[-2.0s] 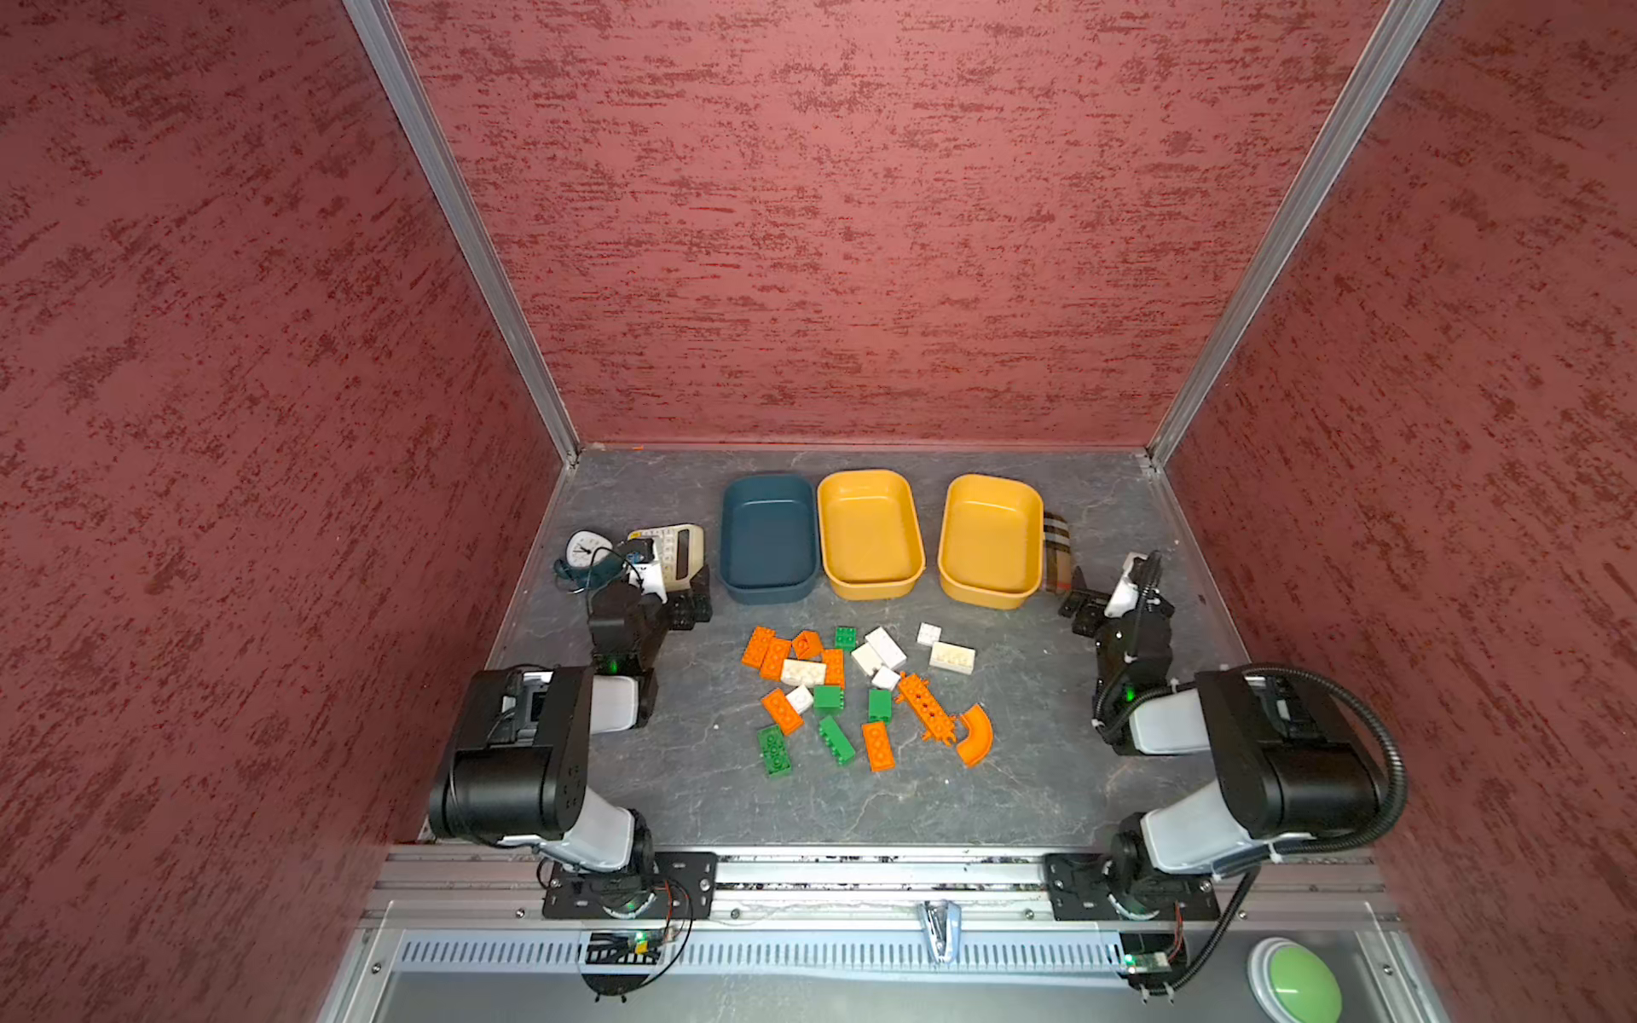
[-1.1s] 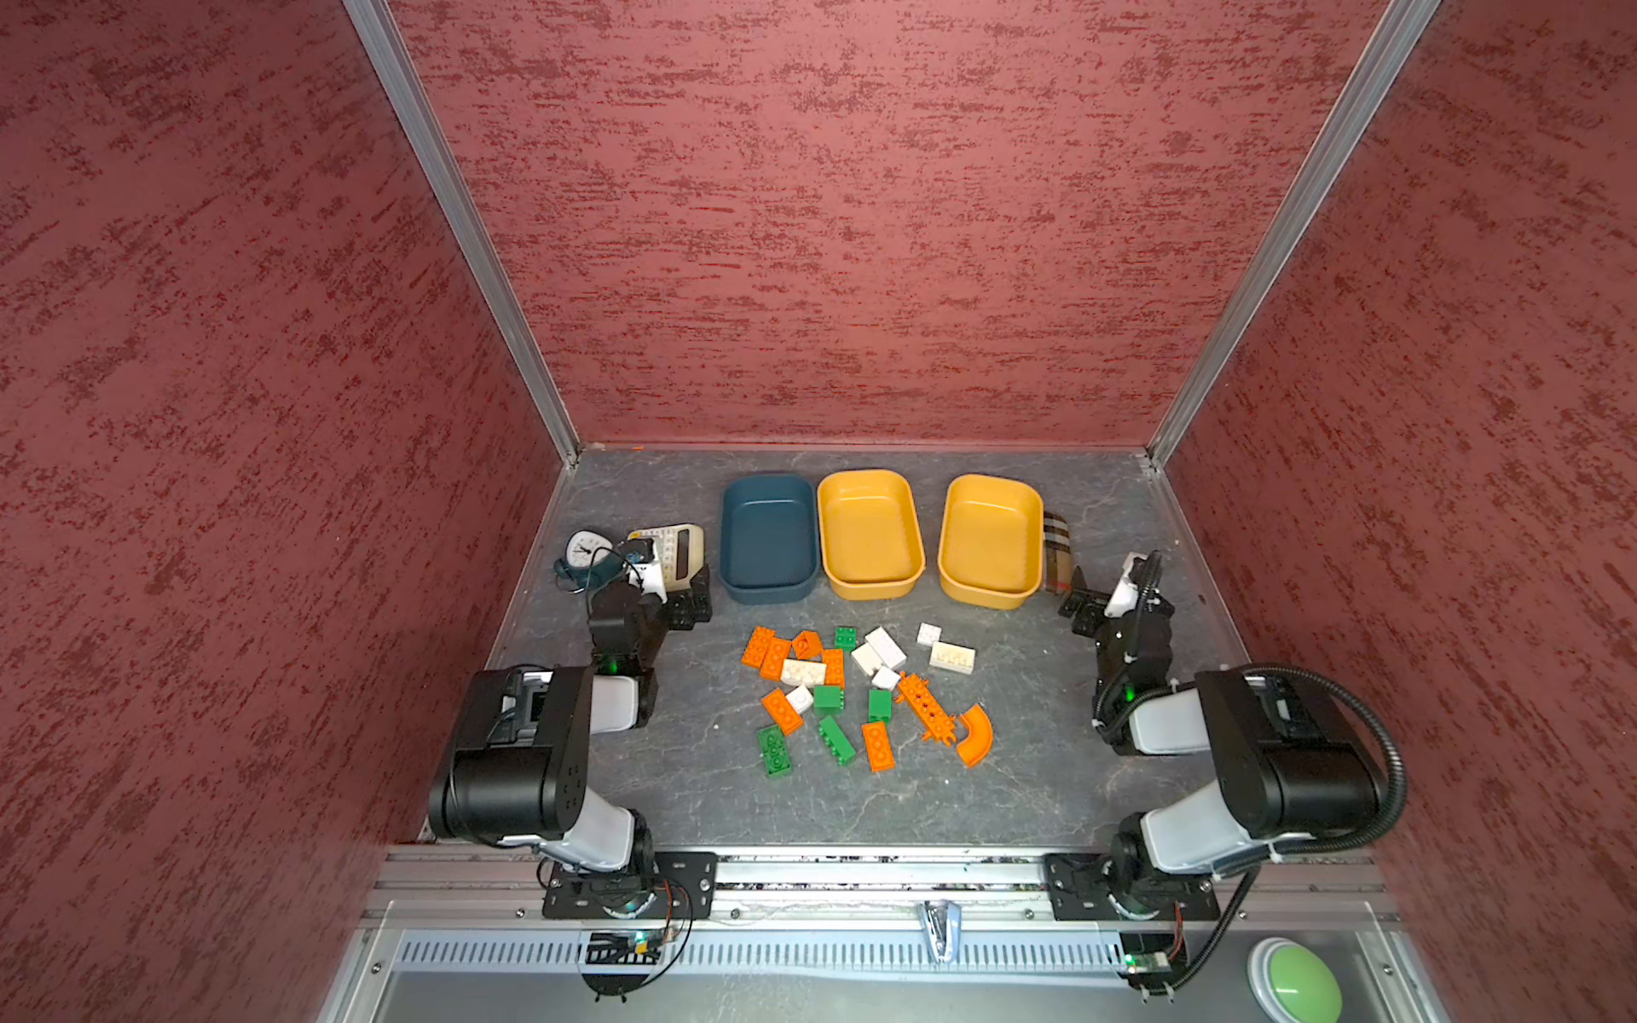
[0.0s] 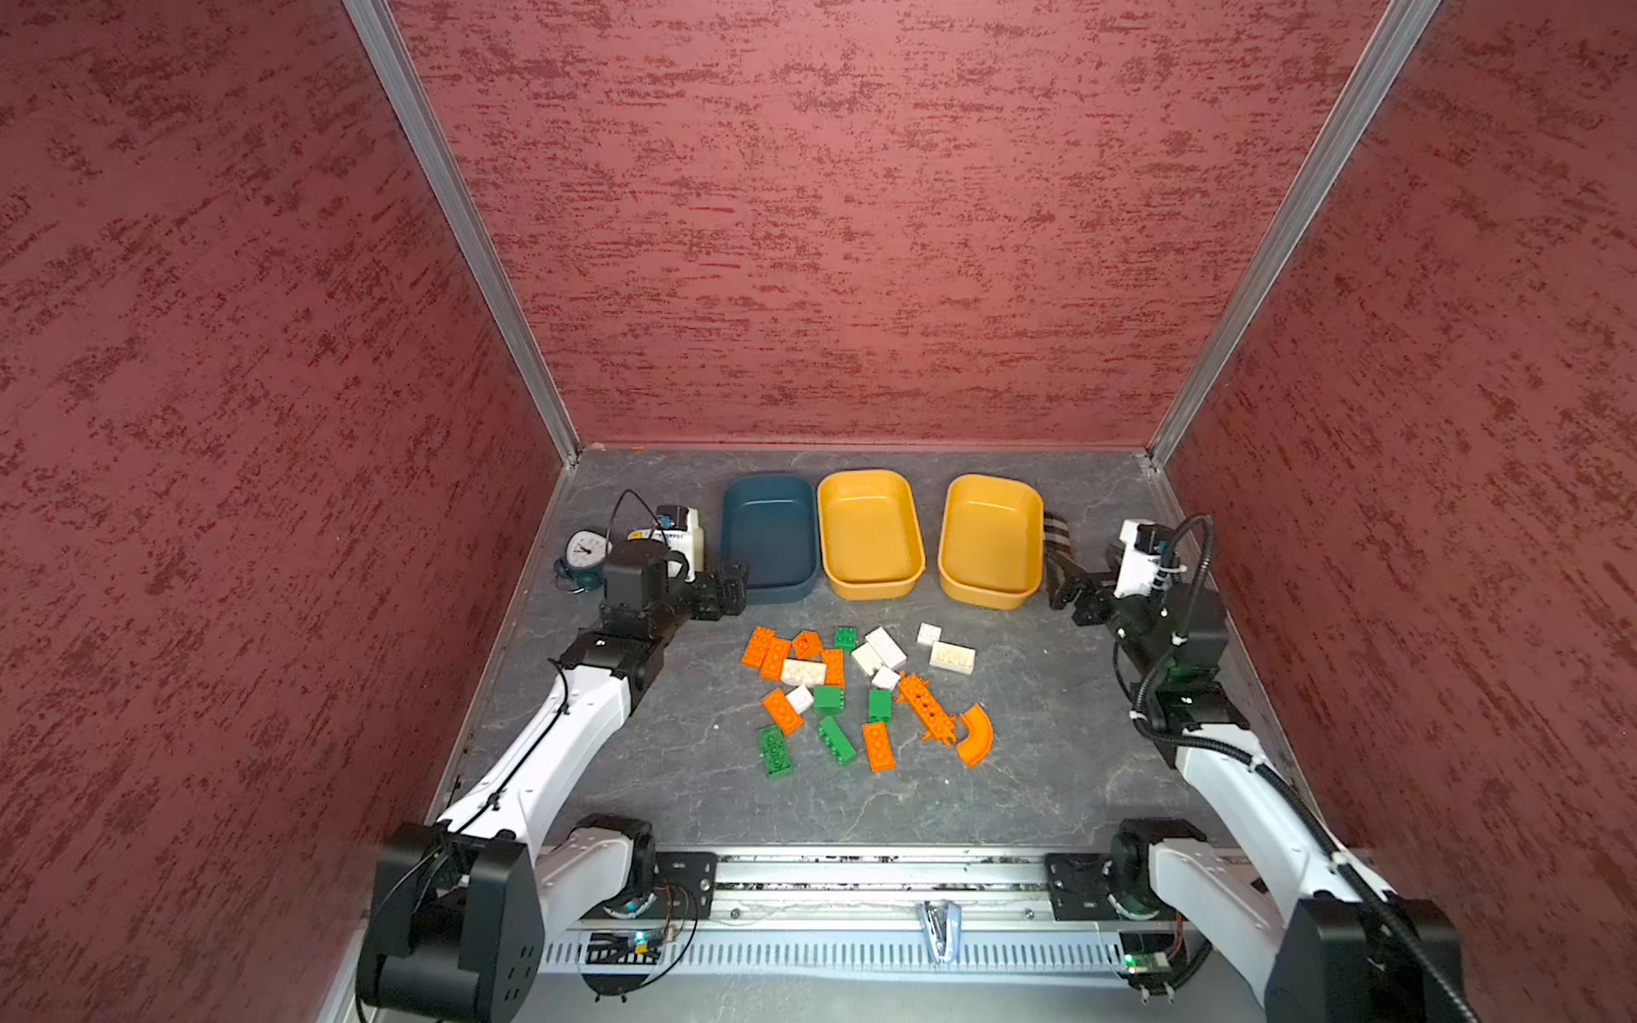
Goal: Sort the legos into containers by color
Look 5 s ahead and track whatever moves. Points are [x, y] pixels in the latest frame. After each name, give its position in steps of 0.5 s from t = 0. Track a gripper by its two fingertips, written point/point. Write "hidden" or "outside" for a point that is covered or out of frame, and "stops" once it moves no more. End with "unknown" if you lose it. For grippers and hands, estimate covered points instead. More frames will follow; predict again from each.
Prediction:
orange rectangular brick: [757, 647] [757, 647] [757, 647] [760, 647] hidden [757, 652] [756, 652] [754, 652] [757, 632] [757, 545] [751, 543]
robot's left gripper: [689, 563]/[747, 565] [723, 653]/[774, 648] [714, 673]/[753, 666] [724, 682]/[758, 676] [731, 670]/[766, 663] [739, 651]/[769, 647] [743, 651]/[769, 651] [747, 651]/[765, 651] [747, 629]/[766, 629] [750, 540]/[767, 538] [732, 524]/[758, 521]
robot's right gripper: [1048, 551]/[1106, 549] [1002, 597]/[1051, 589] [992, 607]/[1040, 597] [992, 607]/[1041, 598] [993, 607]/[1043, 598] [994, 608]/[1044, 599] [994, 609]/[1044, 601] [994, 610]/[1044, 601] [979, 614]/[1021, 602] [947, 620]/[978, 602] [928, 619]/[961, 601]

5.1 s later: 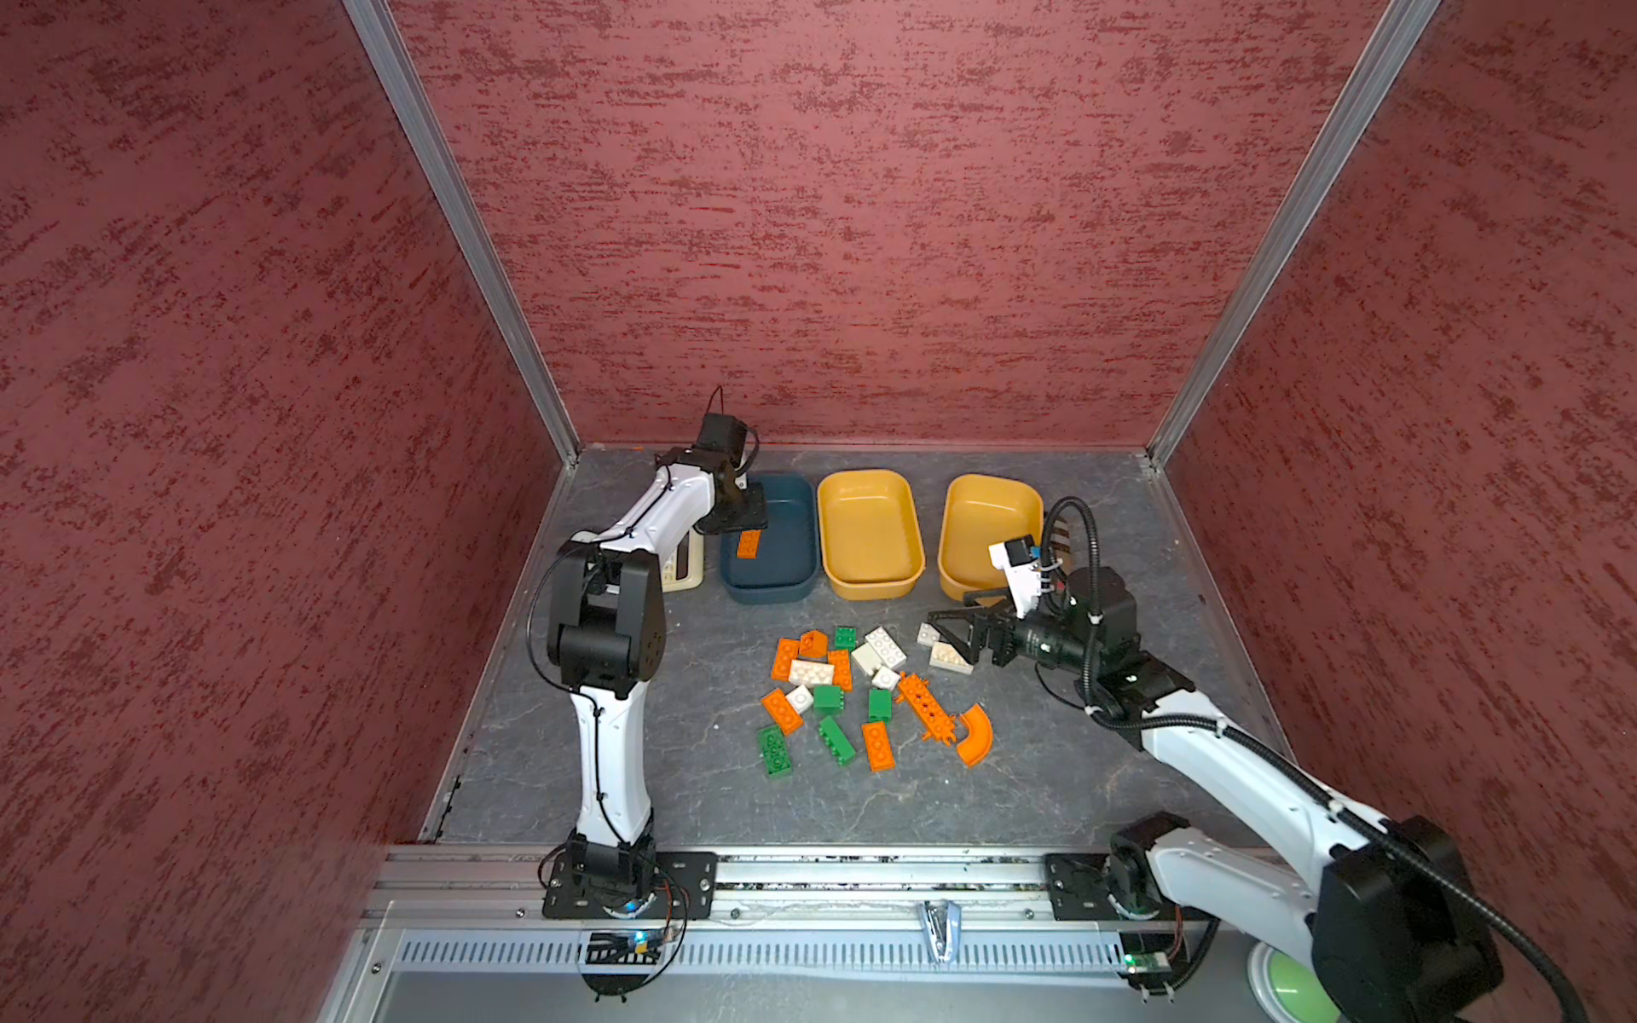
orange rectangular brick: [783, 660] [783, 660] [783, 660] [783, 660] [777, 663] [771, 666] [766, 669] [756, 587] [756, 531] [760, 517] hidden
robot's left gripper: [734, 523]/[763, 520] [757, 589]/[791, 586] [766, 661]/[795, 656] [779, 650]/[805, 646] [763, 662]/[789, 661] [753, 658]/[780, 658] [761, 667]/[779, 667] [750, 575]/[768, 574] [744, 518]/[760, 516] [741, 502]/[768, 500] [759, 546]/[797, 546]

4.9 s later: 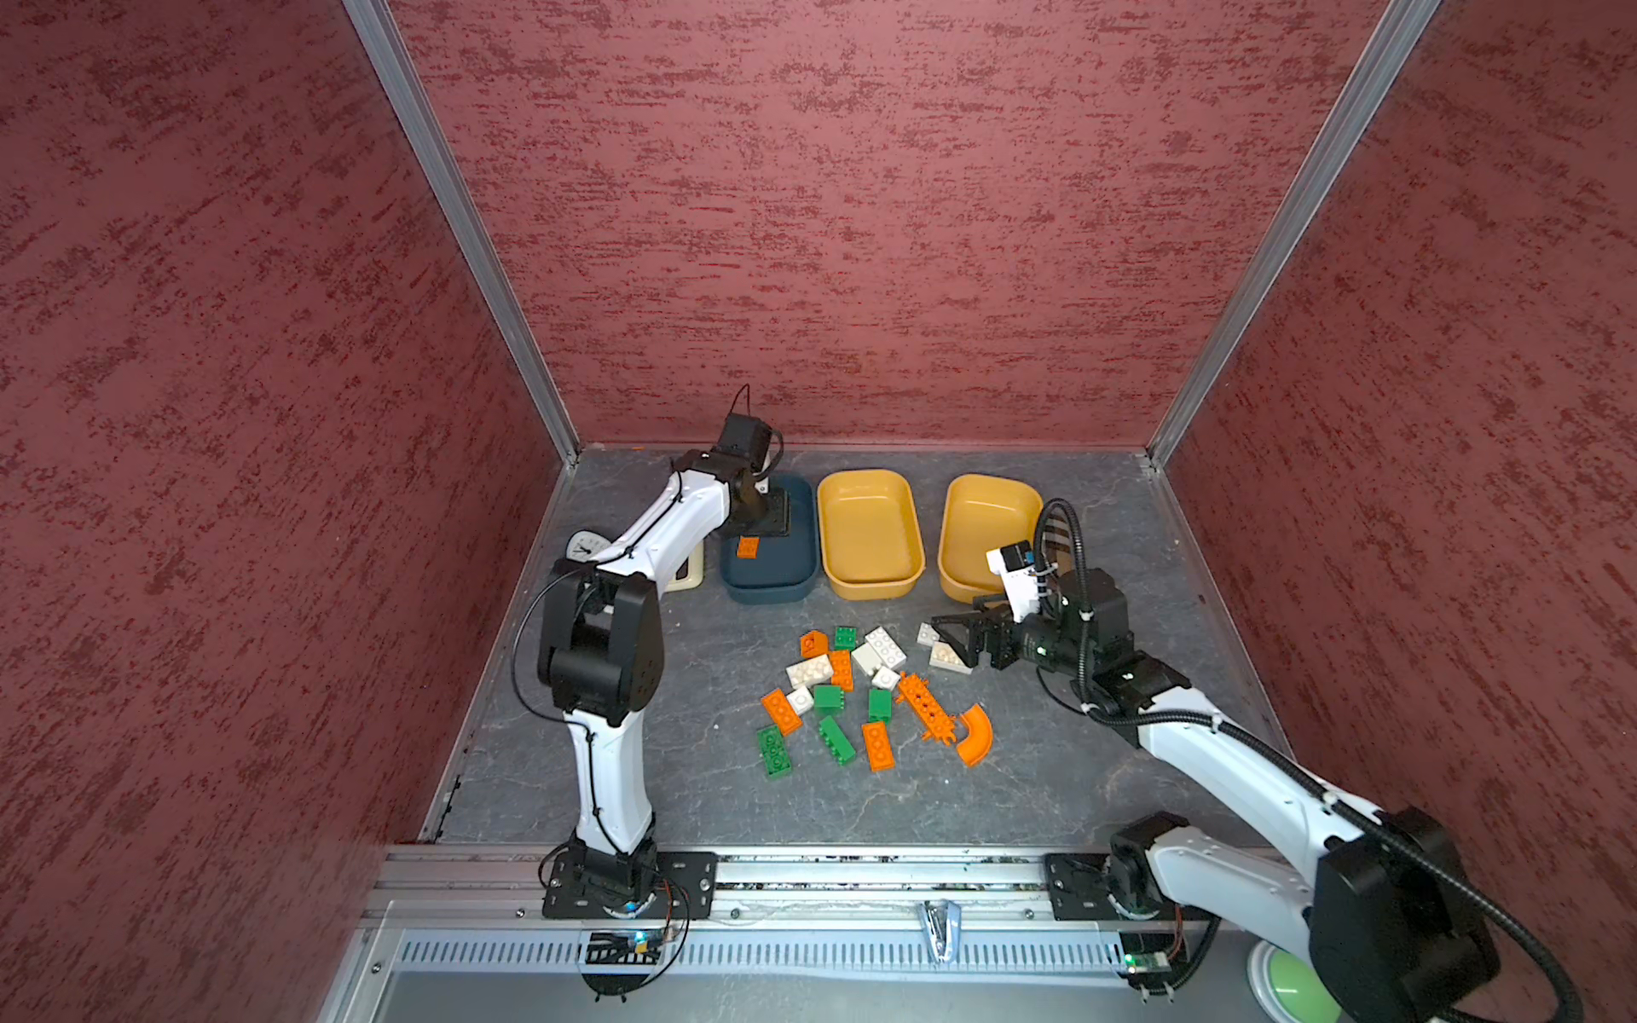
green rectangular brick: [775, 749] [775, 749] [775, 749] hidden hidden hidden hidden hidden hidden [849, 529] [849, 529]
robot's left gripper: [749, 526]/[786, 525] [764, 641]/[805, 640] [763, 739]/[807, 734] [750, 763]/[784, 756] [755, 734]/[776, 730] [801, 575]/[820, 573] [840, 512]/[858, 511] [826, 507]/[864, 505] [802, 600]/[847, 600] [780, 712]/[828, 709] [762, 736]/[807, 726]

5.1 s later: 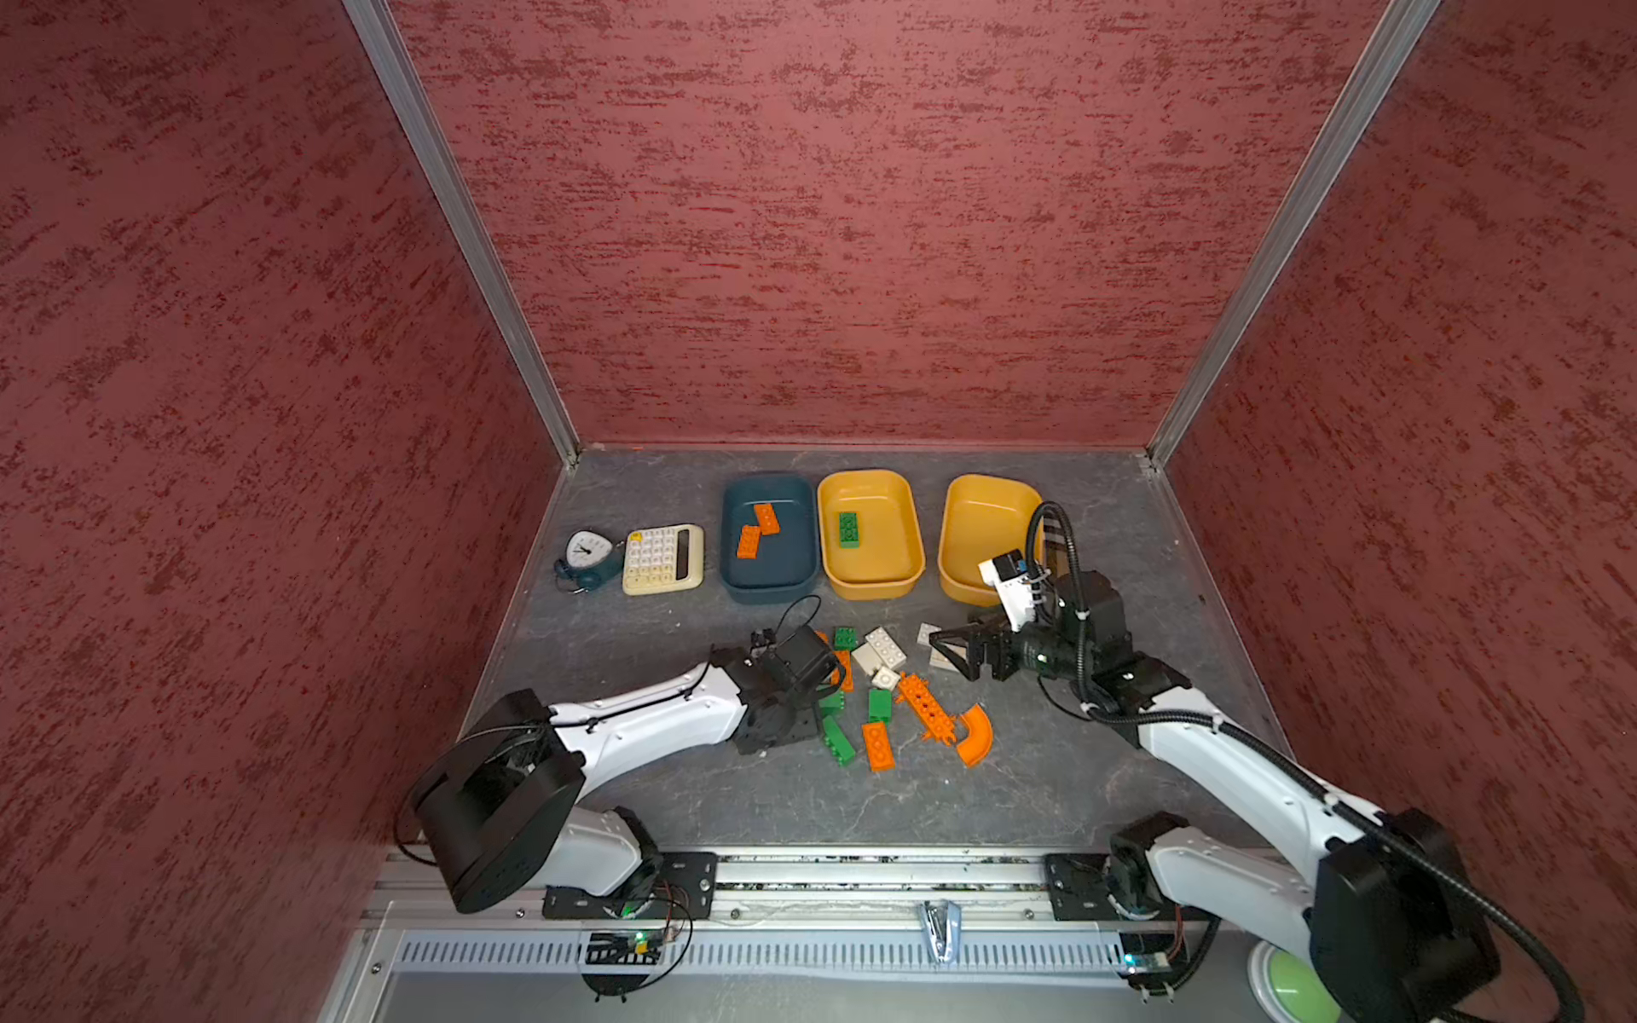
robot's left gripper: [764, 732]/[808, 722] [757, 729]/[798, 721] [738, 725]/[775, 719] [744, 713]/[767, 709] [757, 669]/[777, 667] [756, 555]/[775, 554] [760, 547]/[781, 546] [765, 555]/[802, 554] [805, 602]/[840, 619] [815, 616]/[835, 646] [807, 626]/[822, 650]

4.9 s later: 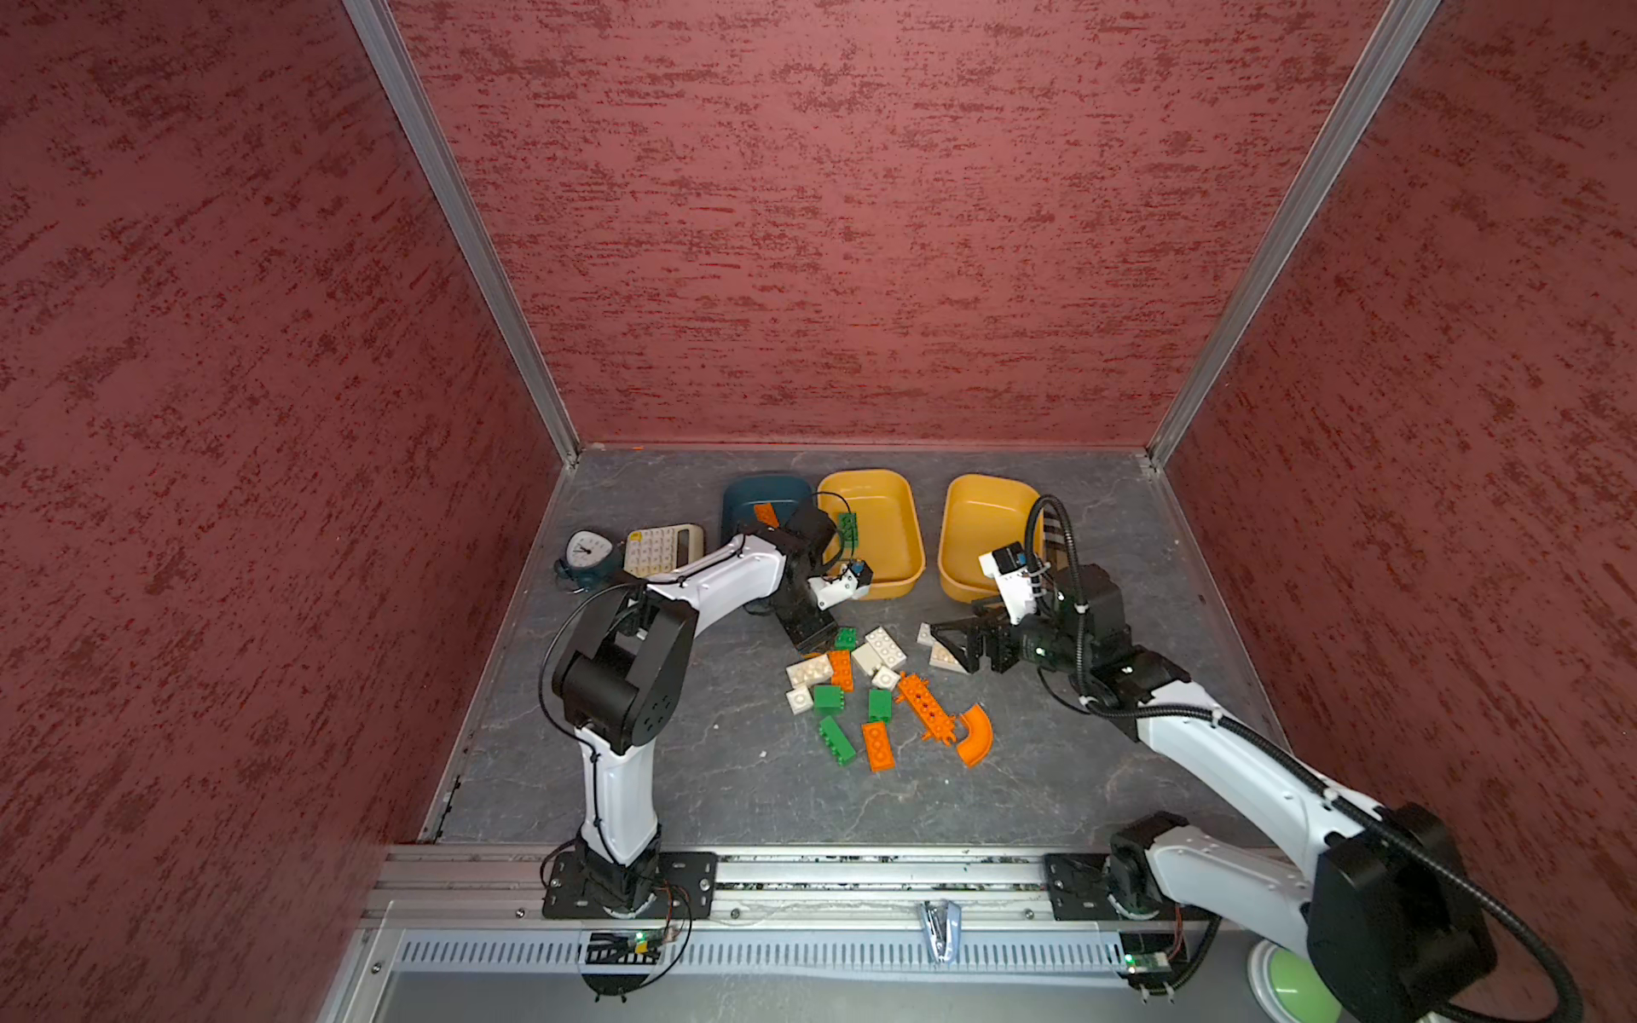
small rounded orange brick: hidden hidden [811, 642] hidden hidden hidden [785, 506] hidden [780, 509] stops
robot's left gripper: [809, 624]/[826, 650] [804, 627]/[817, 649] [805, 617]/[820, 640] [800, 632]/[811, 648] [809, 603]/[820, 616] [765, 514]/[780, 521] [770, 489]/[798, 495] [798, 554]/[832, 567] [797, 650]/[827, 672] [798, 659]/[824, 683] [802, 666]/[817, 682]

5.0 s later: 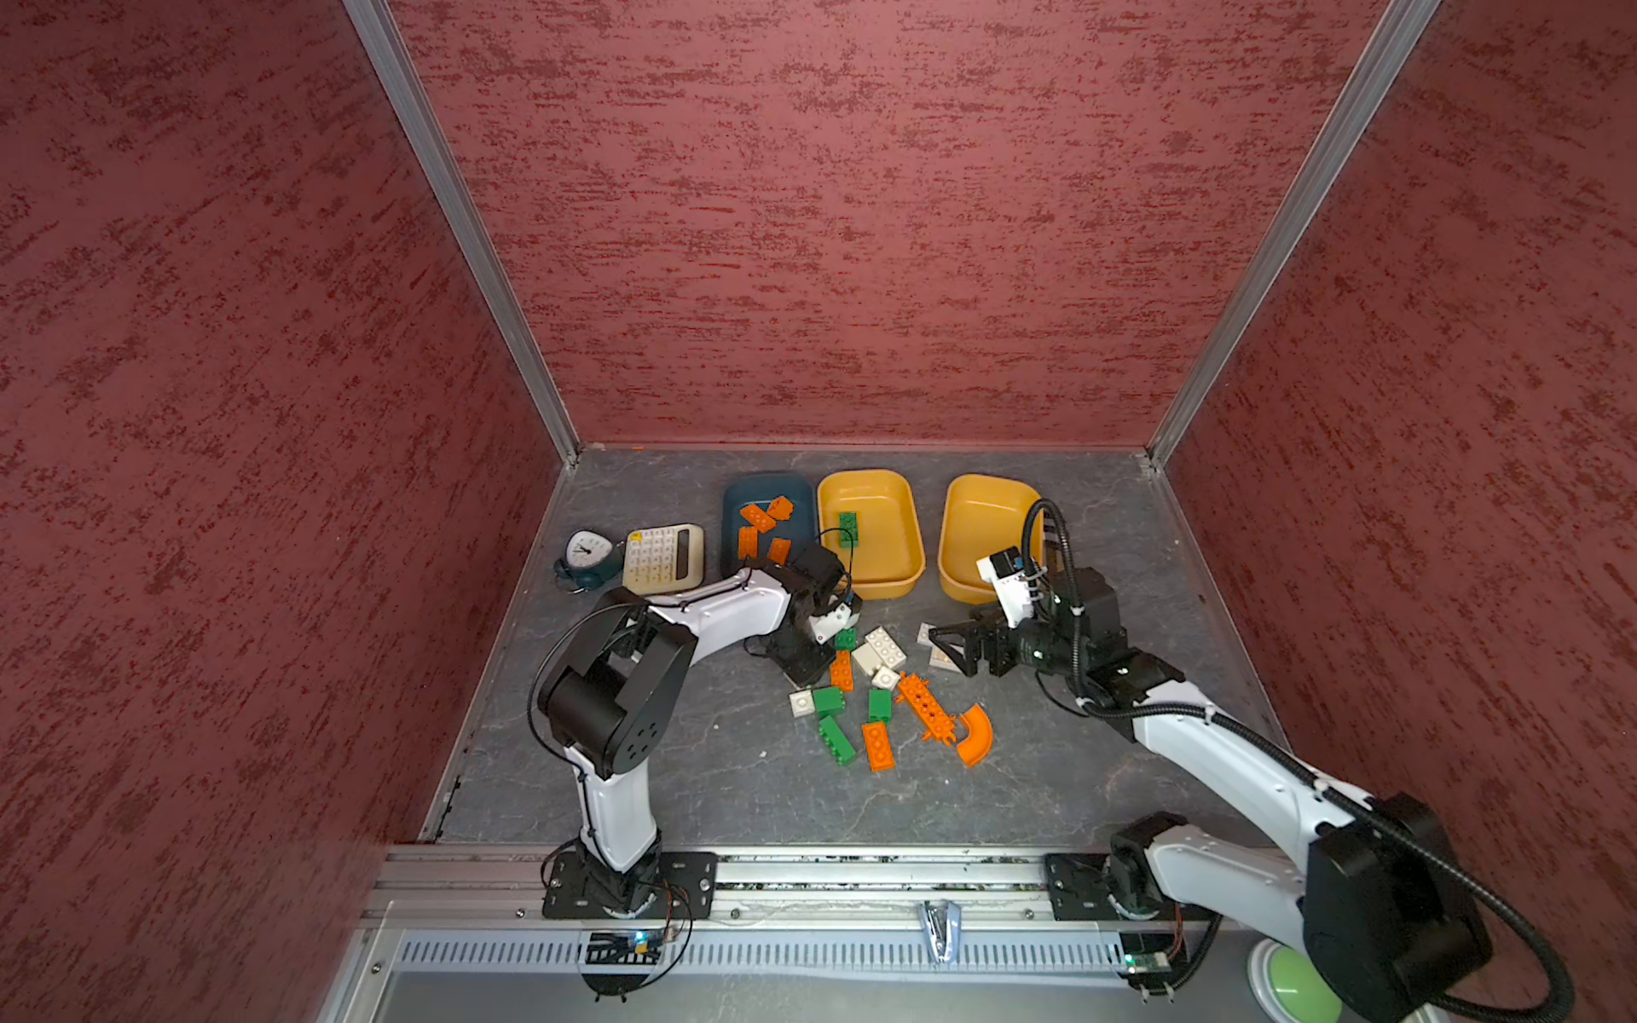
robot's left gripper: [802, 667]/[816, 681] [809, 610]/[824, 621] [864, 518]/[880, 526] [951, 517]/[967, 521] [961, 516]/[989, 522] [895, 558]/[931, 568] [812, 655]/[846, 679] [788, 688]/[809, 715] [797, 702]/[811, 724] [821, 659]/[832, 675] [912, 551]/[923, 565]
robot's right gripper: [929, 635]/[967, 614] [930, 635]/[968, 614] [936, 611]/[979, 592] [976, 587]/[1028, 578] [988, 581]/[1041, 575] [970, 595]/[1015, 583] [950, 615]/[988, 595] [944, 621]/[982, 598] [945, 623]/[983, 601] [949, 617]/[990, 597] [961, 603]/[1009, 590]

